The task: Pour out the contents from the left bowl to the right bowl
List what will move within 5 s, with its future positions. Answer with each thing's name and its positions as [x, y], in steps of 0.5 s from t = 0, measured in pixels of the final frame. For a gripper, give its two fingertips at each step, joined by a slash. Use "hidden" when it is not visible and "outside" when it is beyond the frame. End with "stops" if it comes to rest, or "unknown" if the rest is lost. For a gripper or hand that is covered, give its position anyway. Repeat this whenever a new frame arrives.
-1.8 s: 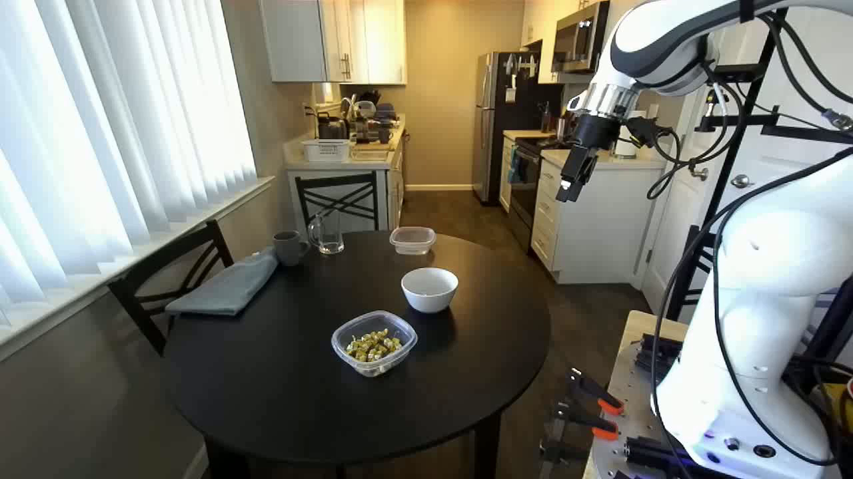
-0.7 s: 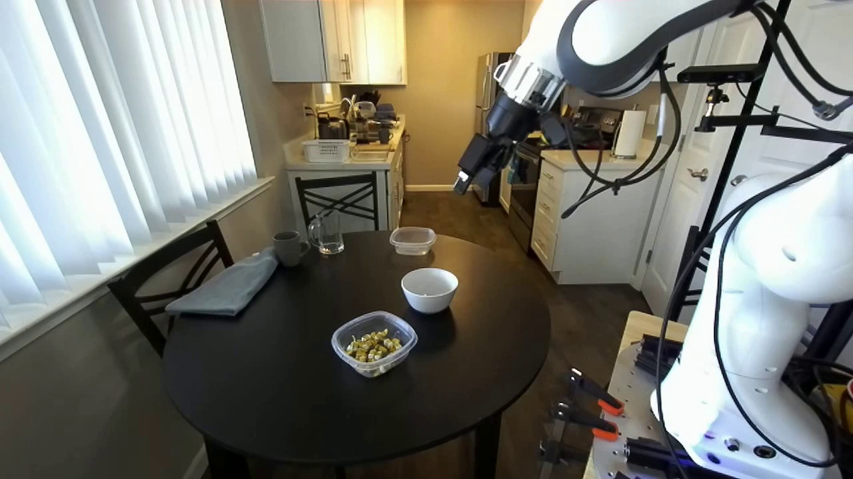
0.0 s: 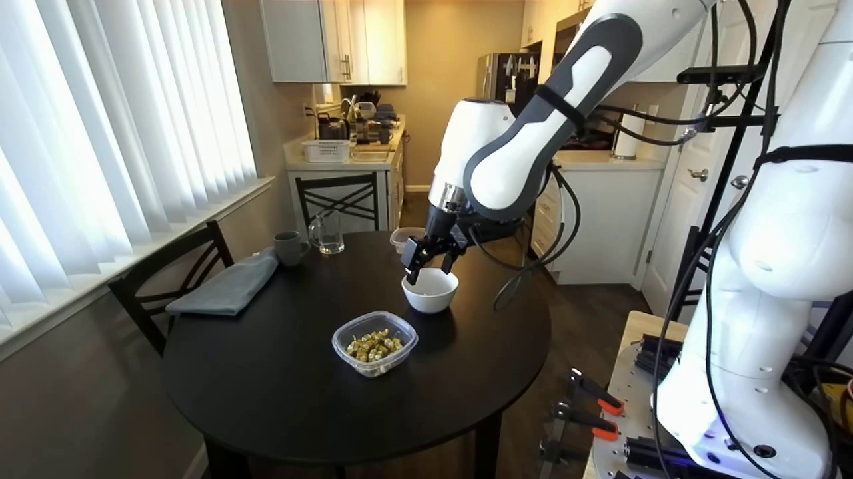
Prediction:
clear plastic container: [375, 342] [375, 342] [375, 342] [375, 342] [375, 342] [375, 342] [375, 342] [375, 342] [378, 341] [369, 345] [354, 340]
yellow and white food pieces: [375, 346] [375, 346] [375, 346] [375, 346] [375, 346] [375, 346] [375, 346] [375, 346] [377, 345] [368, 349] [354, 347]
gripper: [444, 270]/[412, 280] [442, 266]/[410, 275] [431, 262]/[399, 269] [426, 274]/[396, 288] [412, 289]/[384, 308] [406, 299]/[378, 316] [402, 310]/[375, 327] [409, 309]/[389, 323] [406, 317]/[398, 322] [395, 320]/[392, 322] [376, 311]/[374, 312]

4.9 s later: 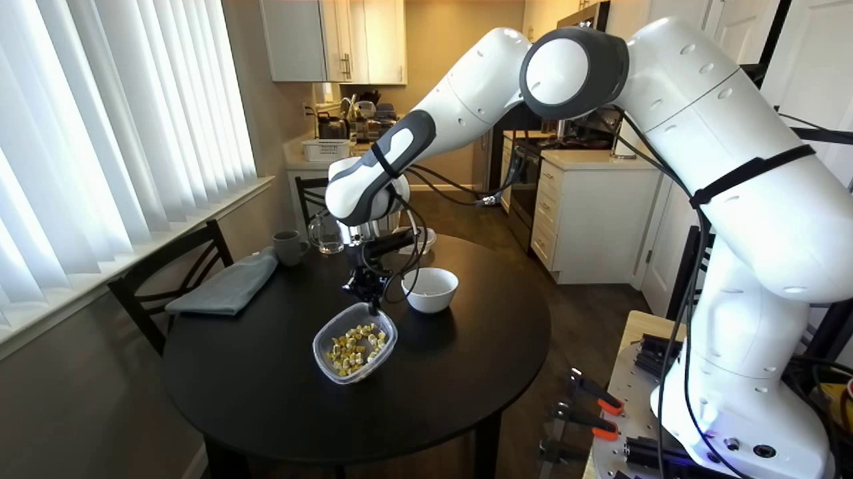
clear plastic container: [355, 343] [354, 321] [355, 296] [368, 264] [395, 240] [412, 238] [425, 235] [435, 233] [440, 232] [445, 232] [448, 229]
yellow and white food pieces: [355, 350] [352, 327] [350, 303] [363, 270] [390, 247] [410, 243] [424, 241] [434, 239] [438, 241] [442, 243] [442, 250]
gripper: [378, 313]/[375, 314] [375, 292]/[373, 293] [379, 270]/[376, 270] [394, 240]/[392, 241] [418, 219]/[416, 219] [434, 218]/[432, 219] [441, 214]/[439, 215] [457, 208]/[455, 209] [461, 215]/[459, 216] [461, 212]/[459, 214] [457, 204]/[455, 205]

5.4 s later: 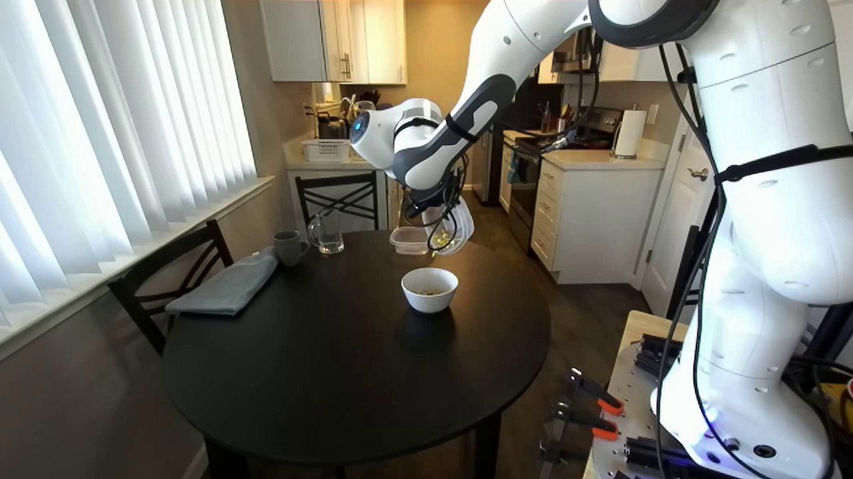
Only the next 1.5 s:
yellow and white food pieces: [439, 259] [431, 283] [429, 289] [429, 290]

